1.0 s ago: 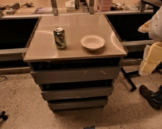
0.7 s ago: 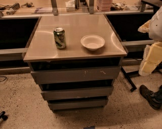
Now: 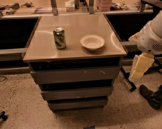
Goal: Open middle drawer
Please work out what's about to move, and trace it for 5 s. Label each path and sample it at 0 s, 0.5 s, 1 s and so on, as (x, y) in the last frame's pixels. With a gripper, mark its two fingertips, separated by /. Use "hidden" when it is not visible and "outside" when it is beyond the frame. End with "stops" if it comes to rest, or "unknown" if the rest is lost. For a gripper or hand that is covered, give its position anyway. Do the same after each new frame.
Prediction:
robot gripper: (129, 39)/(132, 80) (121, 51)/(125, 88) (122, 53)/(126, 89) (113, 63)/(117, 96) (105, 73)/(108, 103) (102, 77)/(105, 105) (100, 81)/(103, 107) (98, 82)/(101, 108) (97, 83)/(100, 108) (96, 83)/(99, 108) (94, 84)/(97, 107)

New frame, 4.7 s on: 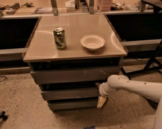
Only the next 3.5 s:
grey drawer: (77, 92) (77, 92) (77, 92) (77, 93) (77, 93) (77, 95) (78, 98) (78, 99)
robot gripper: (95, 83)/(99, 107) (93, 84)/(96, 107) (92, 85)/(95, 107) (92, 86)/(95, 109) (92, 88)/(96, 111) (94, 92)/(98, 115) (95, 96)/(100, 119) (95, 99)/(101, 123)

